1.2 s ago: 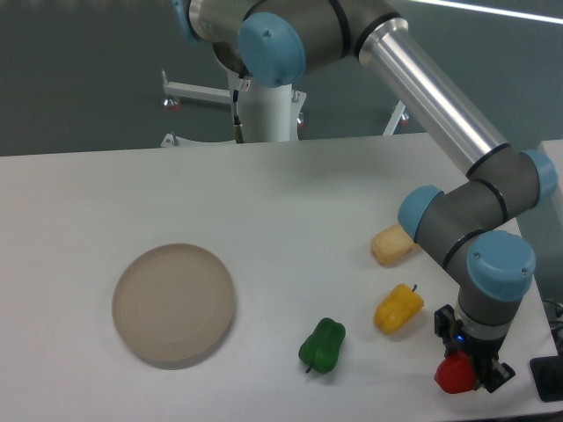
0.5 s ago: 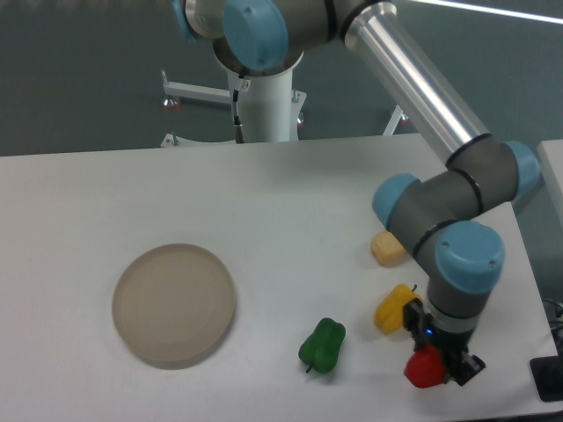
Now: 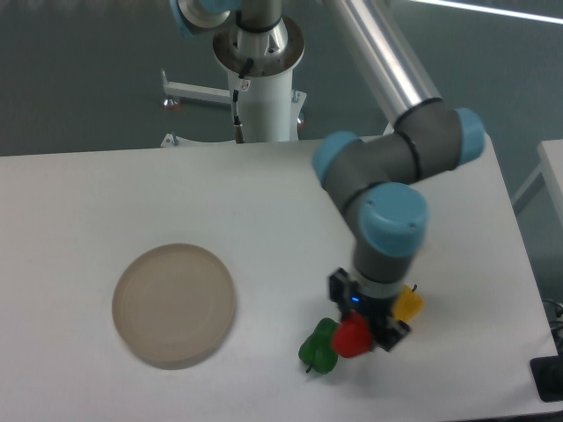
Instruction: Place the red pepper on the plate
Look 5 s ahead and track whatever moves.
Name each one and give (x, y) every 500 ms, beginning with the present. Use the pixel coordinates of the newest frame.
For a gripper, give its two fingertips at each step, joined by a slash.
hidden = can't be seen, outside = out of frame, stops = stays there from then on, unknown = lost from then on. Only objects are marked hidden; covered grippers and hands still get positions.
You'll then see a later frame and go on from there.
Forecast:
red pepper: (355, 335) (285, 317) (215, 298) (181, 291) (178, 294) (179, 295) stops
gripper: (365, 341)/(344, 322) (264, 313)/(243, 296) (206, 298)/(184, 284) (195, 291)/(176, 278) (192, 297)/(173, 284) (193, 299)/(175, 286) (195, 300)/(174, 286) (201, 304)/(168, 281) (200, 300)/(165, 275) (242, 286)/(208, 256) (340, 278)/(303, 247)

